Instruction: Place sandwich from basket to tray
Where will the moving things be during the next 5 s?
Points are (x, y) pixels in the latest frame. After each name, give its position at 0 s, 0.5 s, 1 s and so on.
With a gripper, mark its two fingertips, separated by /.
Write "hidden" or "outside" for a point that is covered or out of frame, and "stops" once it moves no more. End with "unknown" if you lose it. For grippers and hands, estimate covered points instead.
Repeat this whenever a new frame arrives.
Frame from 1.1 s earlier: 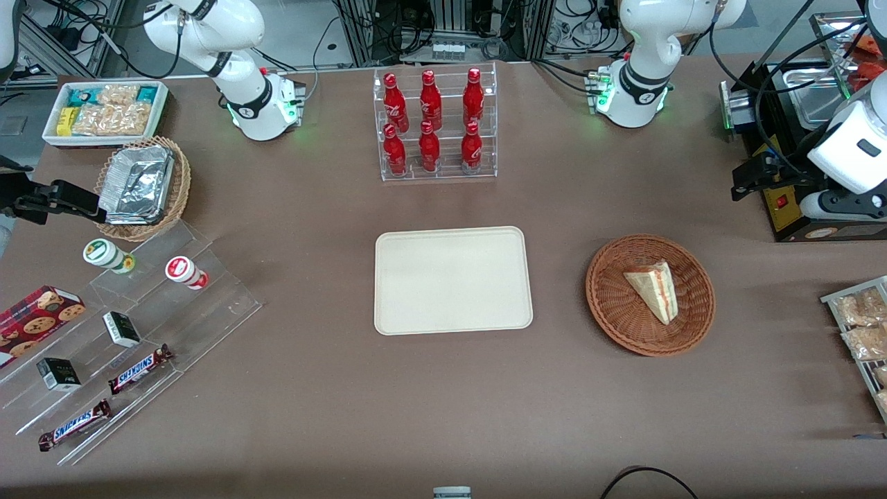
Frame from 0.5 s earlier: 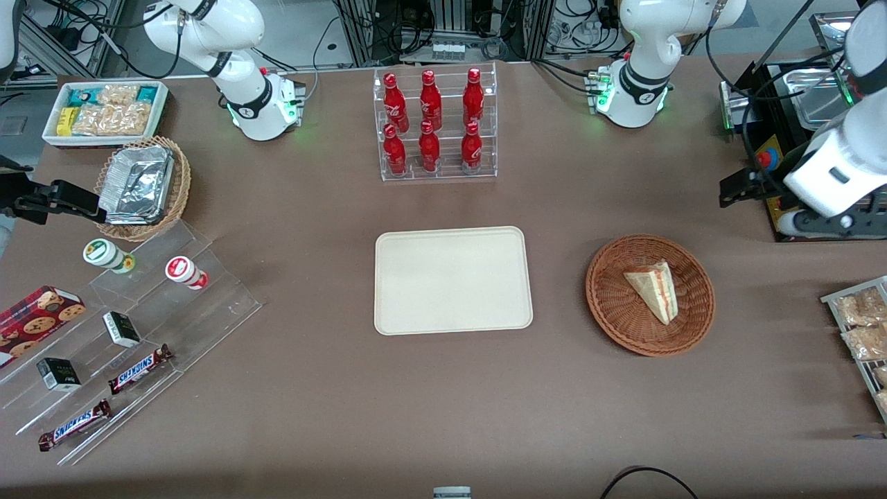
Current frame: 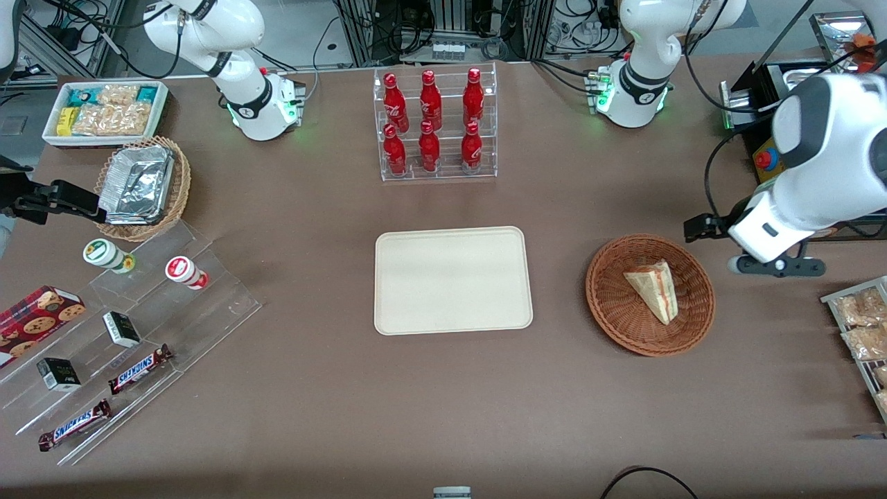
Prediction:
triangular sandwich: (654, 290) (654, 290) (654, 290) (654, 290) (654, 290) (654, 290) (654, 290) (652, 287) (647, 282) (606, 279) (541, 279)
gripper: (689, 238)/(736, 240) (669, 261)/(712, 257) (659, 282)/(694, 266) (649, 280)/(679, 261) (642, 279)/(672, 260) (641, 285)/(670, 265) (645, 282)/(661, 270) (655, 277)/(662, 272) (664, 271)/(669, 267) (610, 260)/(617, 257) (536, 259)/(543, 257)

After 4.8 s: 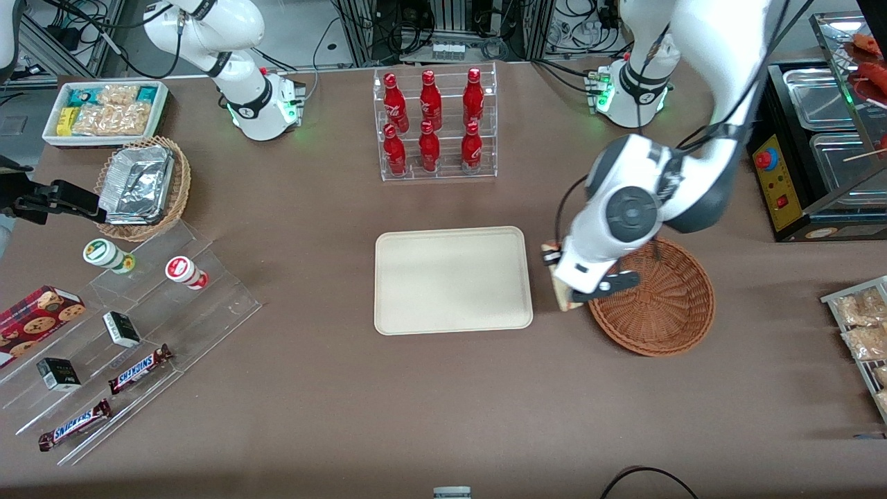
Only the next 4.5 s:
triangular sandwich: (565, 277) (502, 281) (462, 282) stops
gripper: (562, 258)/(569, 256) (492, 266)/(499, 264) (453, 262)/(459, 260) (454, 266)/(460, 264) (441, 271)/(469, 262) (436, 268)/(474, 255) (479, 263)/(522, 251) (571, 272)/(619, 264) (663, 258)/(714, 254) (697, 215)/(751, 214)

